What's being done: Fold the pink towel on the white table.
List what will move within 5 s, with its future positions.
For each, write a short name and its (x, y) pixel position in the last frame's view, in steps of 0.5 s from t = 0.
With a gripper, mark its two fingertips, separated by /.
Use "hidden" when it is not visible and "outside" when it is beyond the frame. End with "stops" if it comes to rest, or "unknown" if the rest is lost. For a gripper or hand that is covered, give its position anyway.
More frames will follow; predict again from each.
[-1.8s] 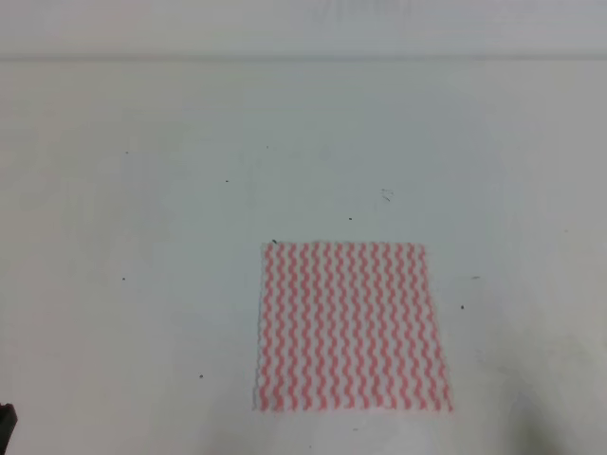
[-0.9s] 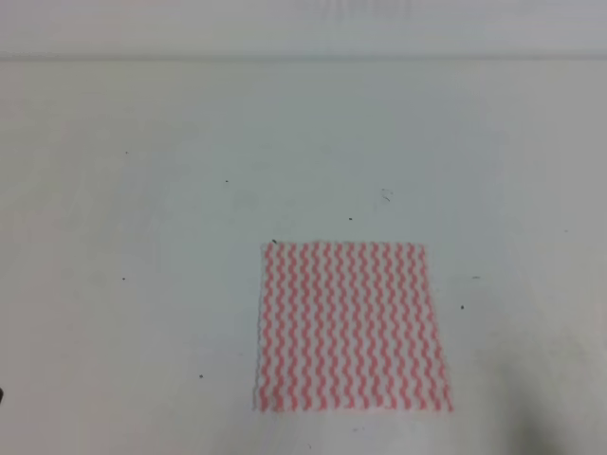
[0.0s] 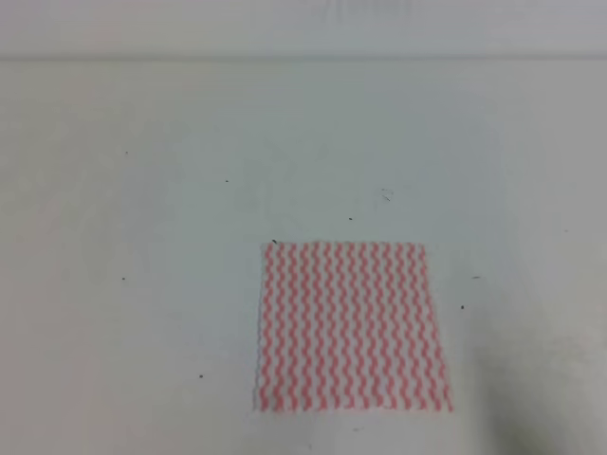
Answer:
robot's left gripper: outside outside (71, 340)/(71, 340) (152, 314)/(152, 314) (205, 299)/(205, 299) (208, 303)/(209, 304) (210, 306)/(210, 306) (210, 308)/(211, 308) stops
robot's right gripper: outside outside outside (573, 356)/(573, 356) (470, 360)/(470, 360) (432, 397)/(433, 397) (433, 406)/(466, 412) (403, 396)/(469, 415) (403, 396)/(458, 412) (417, 401)/(445, 409) (425, 396)/(429, 397)

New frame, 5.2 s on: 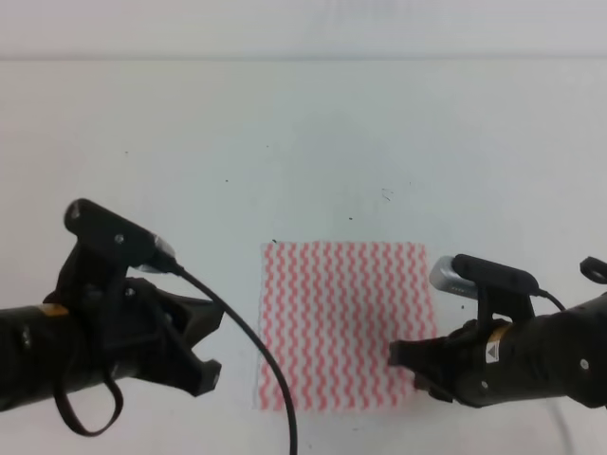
pink zigzag towel: (348, 326) (342, 321) (338, 313) (338, 302) stops
robot's left gripper: (213, 314)/(214, 314) (219, 325)/(220, 326) (220, 320)/(247, 374) (234, 327)/(255, 401) (265, 352)/(276, 427) (265, 358)/(275, 430) (254, 355)/(265, 424) (249, 349)/(260, 417) (252, 341)/(263, 408) (257, 355)/(266, 412) (260, 371)/(264, 388)
robot's right gripper: (421, 385)/(422, 385) (409, 348)/(409, 348) (409, 322)/(409, 322) (417, 303)/(418, 303) (417, 309)/(417, 309) (417, 311)/(417, 311) (417, 308)/(417, 308) (416, 306)/(416, 306) stops

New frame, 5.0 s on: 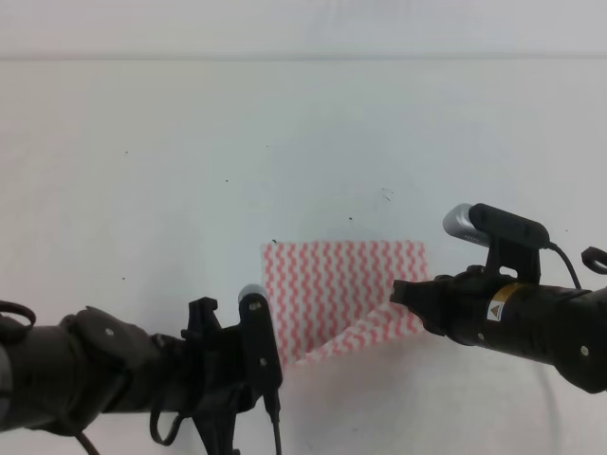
pink zigzag towel: (338, 300) (340, 298) (341, 296) (341, 292) (342, 290) (343, 287) (344, 284) (346, 283) stops
robot's left gripper: (260, 371)/(264, 388) (262, 347)/(262, 347) (257, 330)/(257, 330) (251, 325)/(251, 326) (253, 312)/(253, 312) (259, 300)/(259, 301) (260, 289)/(261, 289) (257, 280)/(257, 280) (259, 279)/(259, 279) (261, 283)/(261, 283) (256, 269)/(256, 270)
robot's right gripper: (416, 302)/(417, 302) (416, 300)/(416, 300) (415, 297)/(415, 297) (410, 288)/(410, 288) (408, 286)/(408, 286) (407, 284)/(407, 284) (415, 272)/(415, 272) (414, 262)/(414, 262) (414, 261)/(414, 261) (413, 264)/(413, 264) (409, 258)/(409, 258)

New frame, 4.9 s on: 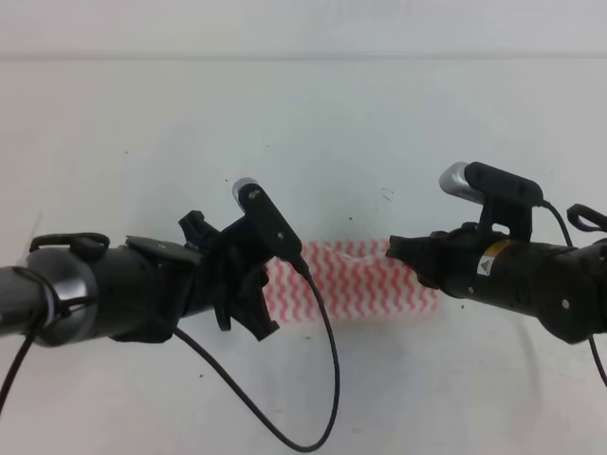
robot's left gripper: (258, 270)/(258, 270) (259, 273)/(259, 273) (263, 273)/(263, 273) (259, 268)/(259, 268) (263, 258)/(263, 258) (265, 258)/(265, 259) (261, 259)/(261, 259) (260, 249)/(263, 253) (254, 191)/(269, 203) (269, 231)/(275, 235) (269, 241)/(275, 245)

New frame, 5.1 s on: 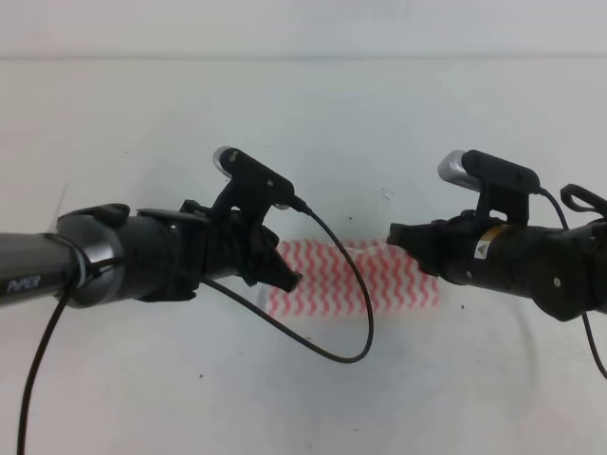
robot's left gripper: (275, 242)/(281, 246) (297, 244)/(303, 248) (281, 254)/(287, 258) (287, 252)/(292, 256) (324, 254)/(329, 258) (353, 253)/(357, 258) (360, 246)/(364, 250) (352, 244)/(356, 248) (332, 219)/(337, 223) (289, 185)/(300, 190) (271, 204)/(291, 208)
robot's right gripper: (414, 248)/(414, 248) (414, 248)/(414, 248) (414, 249)/(414, 249) (414, 248)/(414, 248) (413, 244)/(414, 244) (413, 243)/(414, 243) (412, 236)/(413, 237) (390, 219)/(430, 233) (393, 215)/(453, 231) (405, 225)/(457, 238) (400, 226)/(452, 235)

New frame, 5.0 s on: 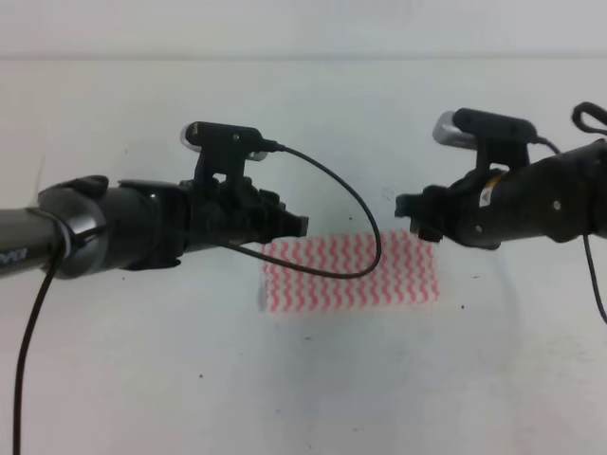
robot's left gripper: (271, 204)/(291, 208) (263, 205)/(282, 210) (268, 215)/(287, 220) (268, 233)/(289, 237) (299, 243)/(322, 249) (295, 286)/(313, 293) (288, 274)/(305, 282) (334, 245)/(350, 252) (385, 246)/(394, 250) (374, 249)/(383, 254) (366, 224)/(375, 229)
robot's right gripper: (400, 226)/(452, 235) (398, 247)/(448, 255) (402, 248)/(450, 258) (406, 250)/(445, 258) (409, 240)/(441, 247) (425, 233)/(433, 234) (432, 235)/(432, 235) (460, 210)/(460, 210) (471, 196)/(471, 196) (470, 195)/(470, 195) (467, 203)/(467, 203)

